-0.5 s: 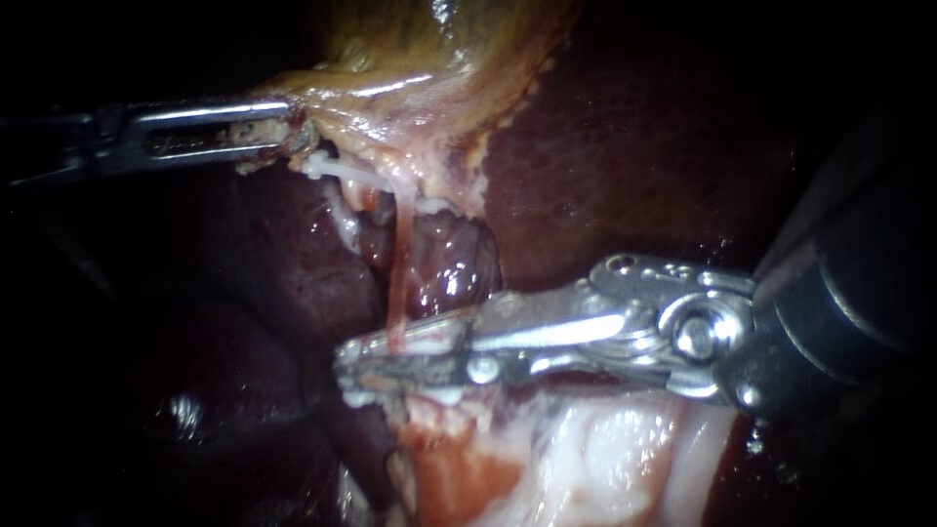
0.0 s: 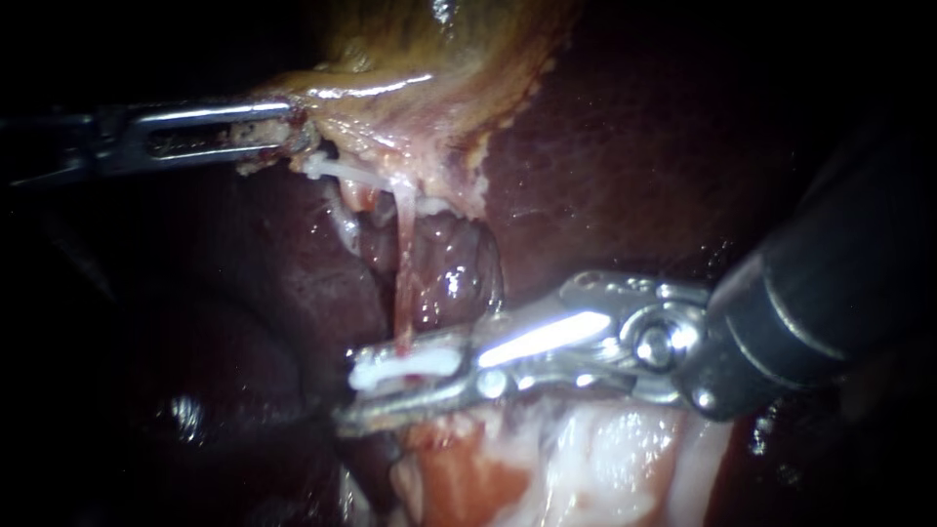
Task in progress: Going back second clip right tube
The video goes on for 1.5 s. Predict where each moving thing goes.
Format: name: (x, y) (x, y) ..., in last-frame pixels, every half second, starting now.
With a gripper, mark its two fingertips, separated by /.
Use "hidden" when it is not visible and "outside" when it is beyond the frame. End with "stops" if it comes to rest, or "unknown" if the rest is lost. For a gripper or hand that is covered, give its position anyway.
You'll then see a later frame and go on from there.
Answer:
white surgical clip: (404, 369) (429, 338) stops
right gripper: (353, 356)/(335, 425) (395, 288)/(365, 366) (492, 261)/(477, 347) (570, 239)/(567, 332)

